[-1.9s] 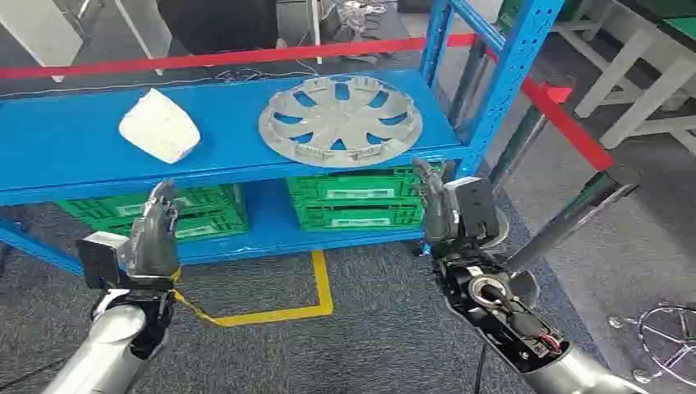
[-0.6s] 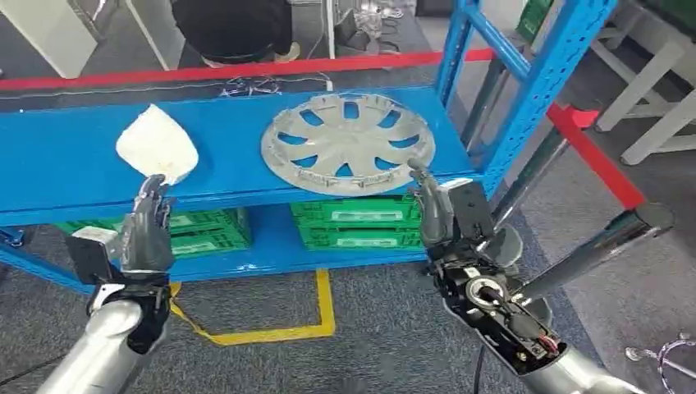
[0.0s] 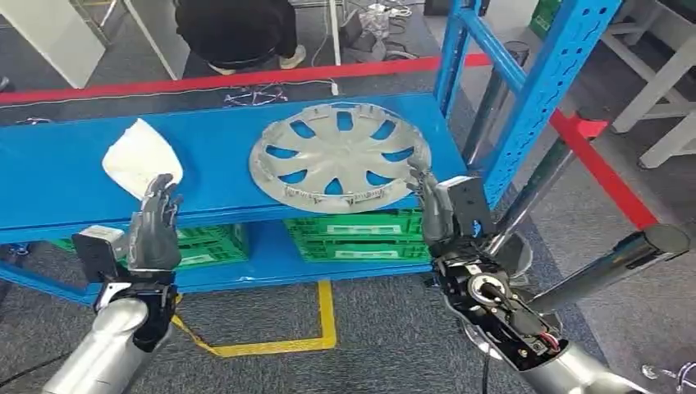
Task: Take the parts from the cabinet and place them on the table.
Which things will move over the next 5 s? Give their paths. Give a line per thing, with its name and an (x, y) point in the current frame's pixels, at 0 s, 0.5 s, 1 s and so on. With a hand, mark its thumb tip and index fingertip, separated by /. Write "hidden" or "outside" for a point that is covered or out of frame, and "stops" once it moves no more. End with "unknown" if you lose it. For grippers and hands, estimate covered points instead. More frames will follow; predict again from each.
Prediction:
silver wheel cover: (340, 157) (351, 166) (347, 173) (347, 177) (349, 177) (349, 177) (349, 177) (352, 177) (341, 175) stops
left robot hand: (175, 200)/(166, 174) (170, 203)/(163, 177) (169, 207)/(160, 181) (165, 210)/(157, 183) (165, 210)/(157, 183) (164, 211)/(158, 184) (164, 210)/(158, 182) (155, 211)/(147, 183) (157, 210)/(148, 182) (156, 208)/(147, 179) (156, 206)/(146, 176)
right robot hand: (415, 189)/(412, 159) (416, 190)/(414, 160) (420, 188)/(415, 157) (425, 186)/(419, 155) (433, 182)/(423, 153) (430, 184)/(416, 158) (421, 183)/(407, 152) (383, 212)/(370, 182) (363, 238)/(347, 188) (361, 235)/(343, 191) (358, 232)/(339, 193)

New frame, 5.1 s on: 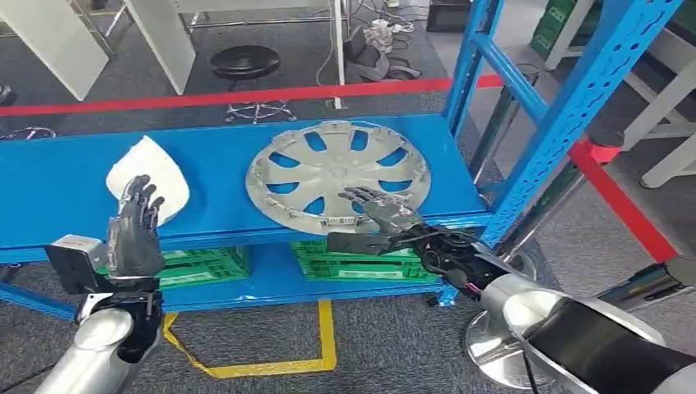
silver wheel cover: (338, 176) (348, 179) (352, 179) (353, 180) (344, 158) (340, 145) (317, 130) (279, 108) (241, 86) (249, 101) (249, 107)
left robot hand: (155, 206)/(146, 175) (153, 207)/(143, 177) (153, 209)/(143, 180) (153, 212)/(144, 183) (157, 215)/(148, 187) (156, 216)/(148, 187) (156, 215)/(148, 187) (157, 215)/(149, 186) (159, 214)/(150, 185) (167, 217)/(147, 184) (178, 221)/(142, 186)
right robot hand: (358, 232)/(338, 194) (366, 231)/(352, 197) (369, 228)/(363, 206) (369, 226)/(367, 209) (359, 201)/(361, 182) (356, 183)/(365, 164) (359, 167)/(366, 154) (364, 148)/(363, 143) (369, 130)/(360, 133) (366, 144)/(371, 137) (363, 151)/(375, 138)

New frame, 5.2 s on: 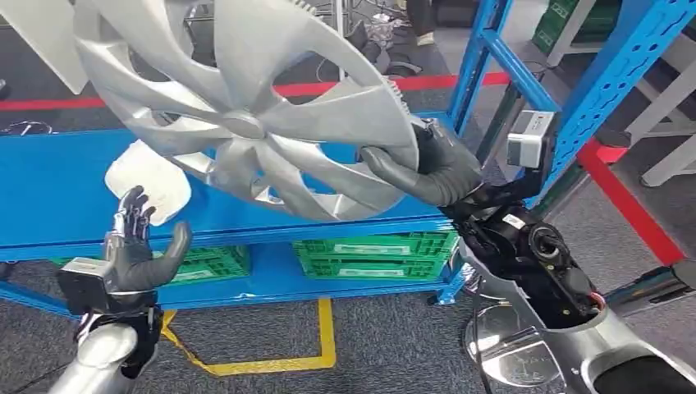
silver wheel cover: (247, 107) (247, 106) (251, 106) (259, 105) (261, 104) (253, 103) (253, 106) (263, 109) (271, 107) (285, 109) (277, 107)
left robot hand: (183, 223)/(139, 187) (177, 222)/(133, 186) (173, 220)/(128, 183) (172, 215)/(124, 179) (172, 213)/(126, 177) (175, 214)/(128, 177) (178, 212)/(131, 175) (180, 209)/(133, 172) (184, 208)/(139, 170) (196, 207)/(153, 168) (191, 209)/(148, 171)
right robot hand: (362, 151)/(374, 138) (360, 151)/(373, 138) (360, 152)/(373, 138) (362, 155)/(376, 138) (361, 157)/(376, 140) (358, 159)/(373, 141) (358, 161)/(373, 142) (360, 161)/(376, 141) (366, 158)/(381, 140) (377, 158)/(391, 141) (372, 156)/(387, 139)

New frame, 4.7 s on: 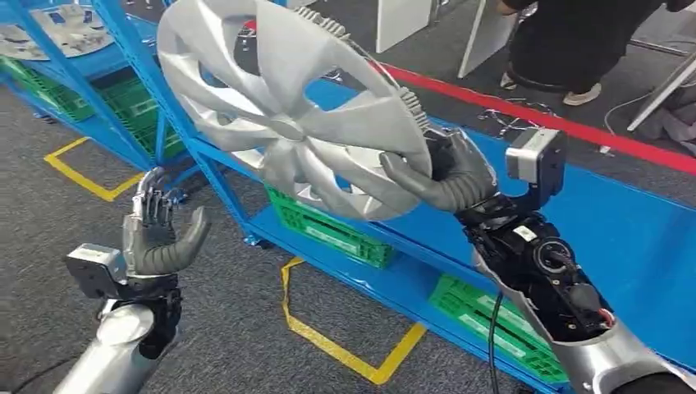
silver wheel cover: (295, 109) (265, 106) (261, 105) (259, 109) (254, 108) (248, 107) (252, 109) (257, 112) (281, 116) (272, 123) (303, 123)
left robot hand: (201, 208)/(160, 169) (185, 210)/(141, 172) (181, 211)/(135, 174) (181, 209)/(134, 171) (178, 210)/(132, 173) (175, 212)/(129, 176) (170, 212)/(123, 177) (165, 212)/(117, 177) (171, 209)/(120, 173) (145, 223)/(88, 186) (153, 216)/(97, 177)
right robot hand: (383, 157)/(397, 139) (365, 156)/(380, 138) (358, 154)/(373, 136) (356, 159)/(372, 140) (352, 158)/(369, 139) (348, 155)/(364, 136) (349, 158)/(366, 139) (351, 160)/(367, 141) (369, 164)/(384, 146) (355, 169)/(370, 149) (383, 167)/(398, 148)

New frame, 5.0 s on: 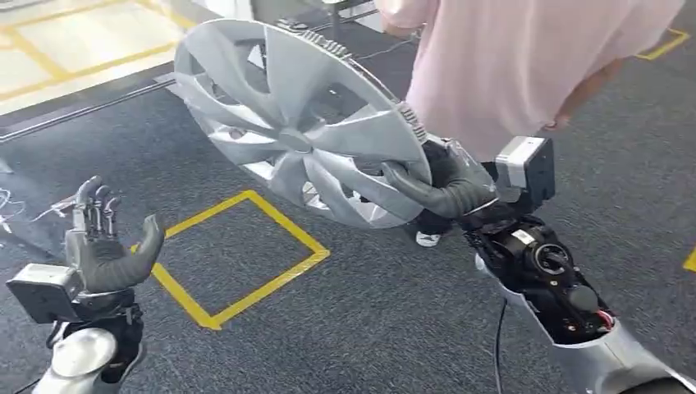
silver wheel cover: (303, 123) (286, 121) (308, 123) (300, 123) (290, 124) (292, 126) (298, 131) stops
left robot hand: (153, 216)/(97, 177) (138, 221)/(79, 182) (157, 212)/(101, 173) (150, 210)/(93, 173) (143, 210)/(85, 175) (146, 209)/(90, 173) (155, 208)/(102, 171) (148, 209)/(93, 172) (144, 210)/(87, 173) (150, 209)/(94, 172) (154, 210)/(99, 172)
right robot hand: (383, 167)/(398, 148) (367, 162)/(381, 143) (383, 165)/(396, 145) (376, 164)/(389, 145) (368, 163)/(381, 144) (368, 163)/(381, 145) (374, 167)/(386, 149) (369, 170)/(380, 151) (365, 170)/(377, 152) (369, 171)/(381, 152) (371, 170)/(383, 152)

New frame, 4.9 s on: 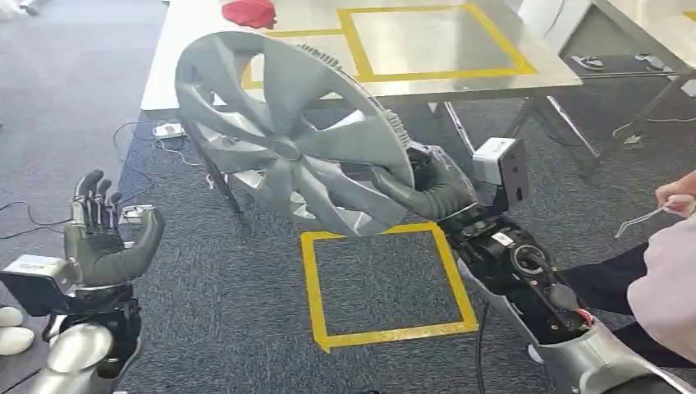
left robot hand: (154, 209)/(99, 171) (152, 212)/(97, 174) (159, 211)/(105, 173) (159, 211)/(107, 172) (157, 213)/(106, 173) (164, 212)/(115, 172) (164, 212)/(116, 173) (164, 212)/(115, 172) (164, 212)/(112, 171) (160, 215)/(108, 175) (166, 215)/(115, 174)

